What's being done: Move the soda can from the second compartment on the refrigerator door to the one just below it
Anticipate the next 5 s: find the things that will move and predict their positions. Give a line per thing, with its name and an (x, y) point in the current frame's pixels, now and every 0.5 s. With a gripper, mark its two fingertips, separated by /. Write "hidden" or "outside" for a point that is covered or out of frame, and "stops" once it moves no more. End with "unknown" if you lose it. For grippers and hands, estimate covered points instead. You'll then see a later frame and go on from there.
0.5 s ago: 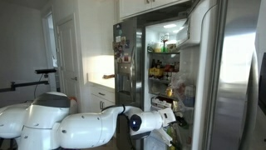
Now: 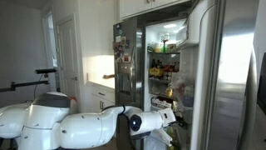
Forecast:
gripper: (187, 120)/(177, 115) (187, 120)/(177, 115) (187, 120)/(177, 115) (187, 120)/(177, 115) (187, 123)/(178, 118) (189, 122)/(180, 117) (191, 122)/(182, 117) (193, 119)/(182, 112) (189, 119)/(179, 113) (181, 118)/(171, 111) (168, 114)/(157, 108)

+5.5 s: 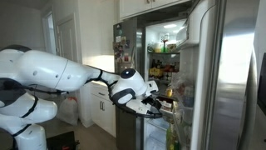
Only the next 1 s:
gripper: (159, 109)/(148, 105) (149, 103)/(138, 101) (143, 98)/(133, 98)

